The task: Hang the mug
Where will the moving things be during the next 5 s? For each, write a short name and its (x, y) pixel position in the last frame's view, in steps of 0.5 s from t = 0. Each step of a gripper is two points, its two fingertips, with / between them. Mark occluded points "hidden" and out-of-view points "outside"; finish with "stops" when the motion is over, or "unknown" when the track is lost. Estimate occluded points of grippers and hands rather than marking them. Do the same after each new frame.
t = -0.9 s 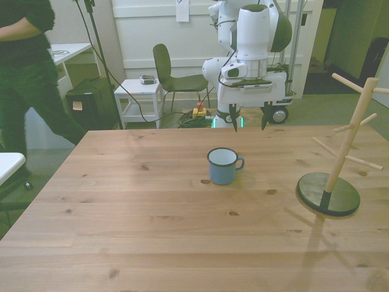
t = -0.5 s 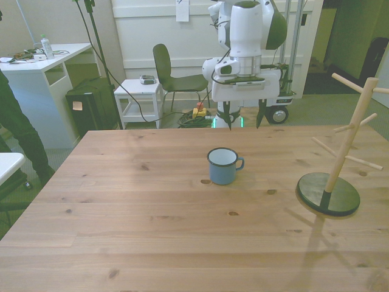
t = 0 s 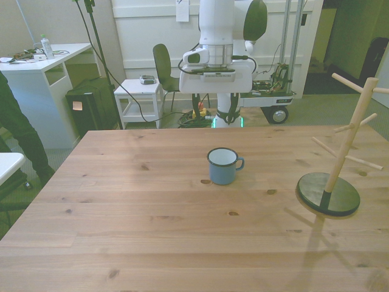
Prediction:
blue enamel mug: (224, 166) (224, 166) (224, 166) (224, 166) (224, 166) (224, 166) (224, 166) (227, 167) (233, 168) (243, 122) (249, 66)
gripper: (201, 123)/(227, 122) (186, 132)/(213, 132) (189, 146)/(216, 146) (196, 156)/(223, 155) (196, 162)/(223, 162) (197, 167)/(223, 167) (203, 170)/(225, 170) (211, 171)/(222, 171) (215, 171)/(217, 171) (226, 128)/(226, 128) (233, 68)/(233, 68)

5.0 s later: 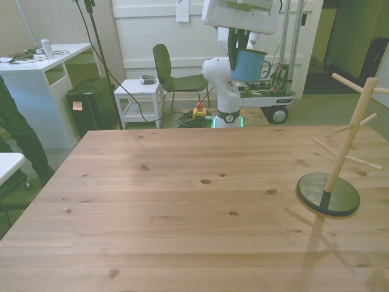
blue enamel mug: (249, 66) (272, 64) (294, 63) (311, 62) (308, 65) (304, 69) (302, 70) (305, 72) (312, 74) (324, 78) (332, 83)
gripper: (233, 68)/(233, 68) (249, 58)/(249, 58) (285, 60)/(285, 60) (295, 64)/(295, 64) (293, 67)/(293, 67) (288, 70)/(288, 70) (283, 71)/(283, 71) (286, 71)/(286, 71) (294, 74)/(294, 74) (307, 80)/(307, 80) (316, 82)/(316, 82)

